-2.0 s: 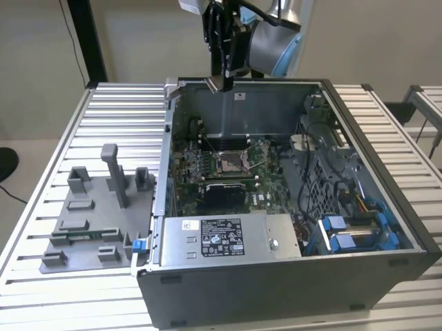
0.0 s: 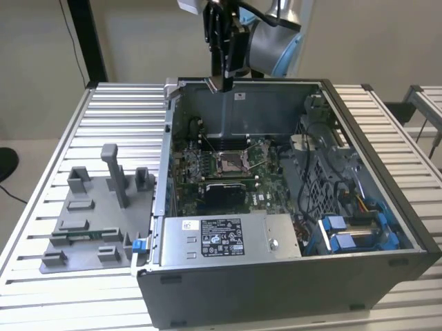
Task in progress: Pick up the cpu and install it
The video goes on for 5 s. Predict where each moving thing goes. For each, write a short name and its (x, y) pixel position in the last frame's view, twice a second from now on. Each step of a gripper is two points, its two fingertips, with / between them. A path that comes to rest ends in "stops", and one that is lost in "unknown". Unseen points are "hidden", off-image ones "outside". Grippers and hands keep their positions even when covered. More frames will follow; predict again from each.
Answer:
square silver cpu chip: (220, 83) (220, 83) (220, 83) (220, 83) (220, 84) (220, 85) (220, 85) (220, 86) (221, 87) (224, 89) (227, 92)
gripper: (198, 77)/(198, 77) (198, 77)/(198, 77) (198, 77)/(198, 77) (198, 77)/(198, 77) (198, 77)/(198, 77) (198, 78)/(198, 78) (198, 79)/(198, 79) (198, 79)/(198, 79) (198, 80)/(198, 80) (202, 82)/(202, 82) (205, 85)/(205, 85)

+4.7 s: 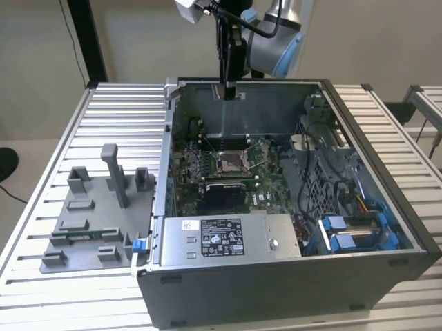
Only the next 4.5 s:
gripper: (203, 83)/(203, 83) (206, 86)/(206, 86) (208, 87)/(208, 87) (209, 86)/(209, 86) (210, 84)/(210, 84) (212, 83)/(212, 83) (214, 83)/(214, 83) stops

